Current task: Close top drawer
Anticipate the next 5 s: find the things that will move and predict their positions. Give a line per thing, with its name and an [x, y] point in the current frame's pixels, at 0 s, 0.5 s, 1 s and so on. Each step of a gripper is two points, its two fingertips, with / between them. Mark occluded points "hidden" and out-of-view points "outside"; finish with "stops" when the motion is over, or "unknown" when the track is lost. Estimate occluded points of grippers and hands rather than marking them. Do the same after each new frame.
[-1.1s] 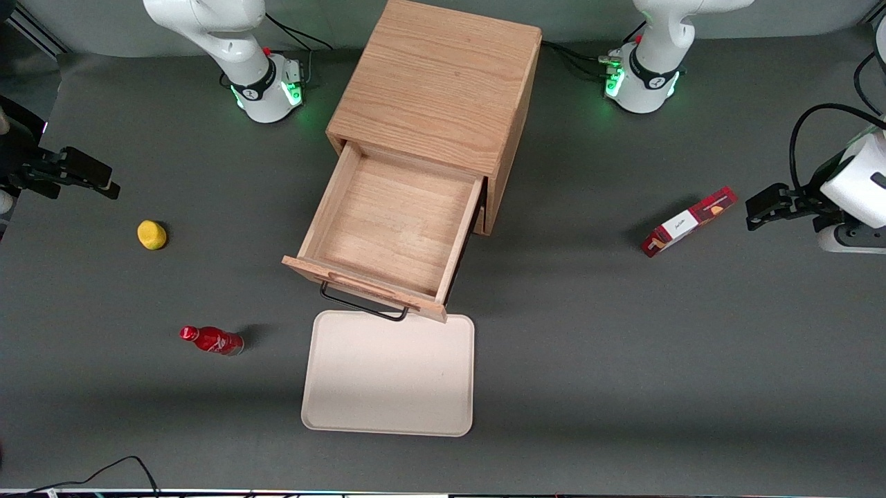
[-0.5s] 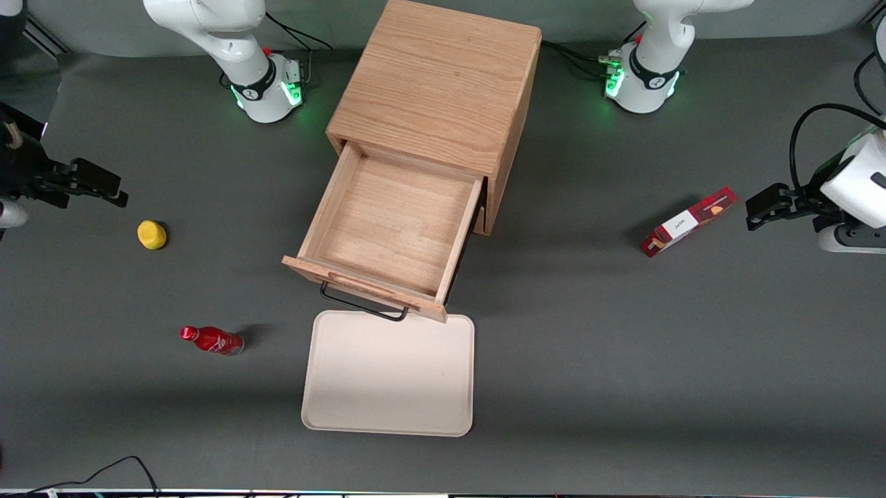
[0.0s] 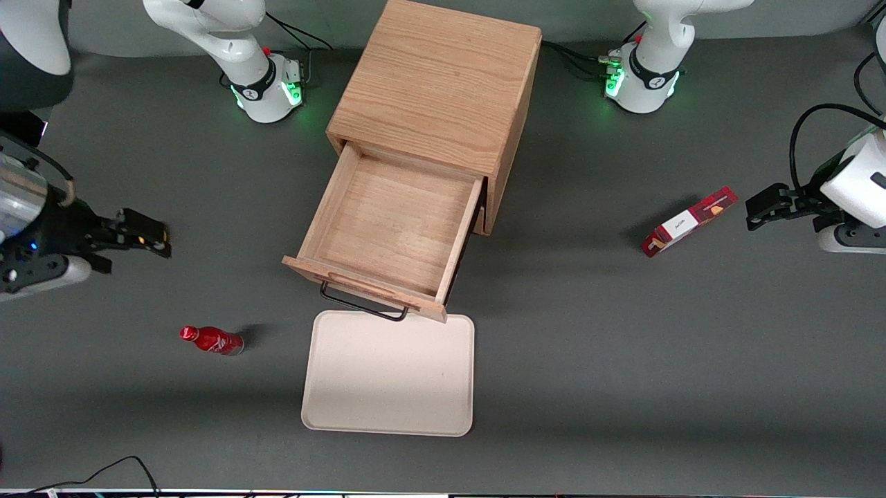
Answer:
wooden top drawer: [389, 231] [389, 231] [389, 231] [389, 231] [389, 231] [389, 231] [391, 228] [392, 225] [395, 216] [403, 196] [409, 176]
gripper: [112, 265]/[166, 251] [193, 323]/[244, 295] [294, 332]/[332, 296] [320, 343]/[352, 308] [330, 341]/[361, 305] [333, 337]/[363, 302] [335, 336]/[363, 300] [337, 333]/[365, 298] [341, 320]/[368, 284] [352, 301]/[378, 265] [367, 279]/[392, 243]

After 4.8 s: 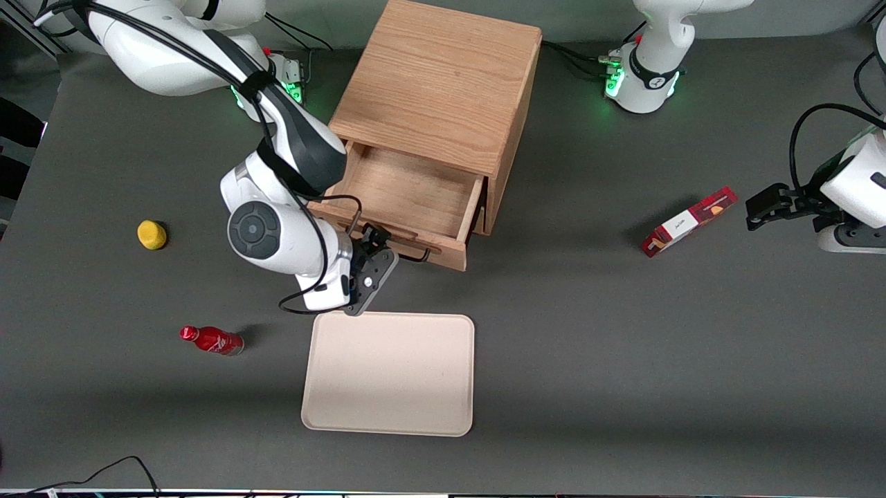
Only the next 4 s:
wooden top drawer: [407, 183] [414, 165] [421, 148] [426, 131] [428, 128] stops
gripper: [362, 286]/[387, 250] [374, 267]/[399, 231] [381, 249]/[406, 214] [384, 233]/[409, 198] [387, 223]/[411, 188] [385, 219]/[410, 184] [379, 205]/[405, 168] [337, 213]/[370, 177] [206, 229]/[254, 203]

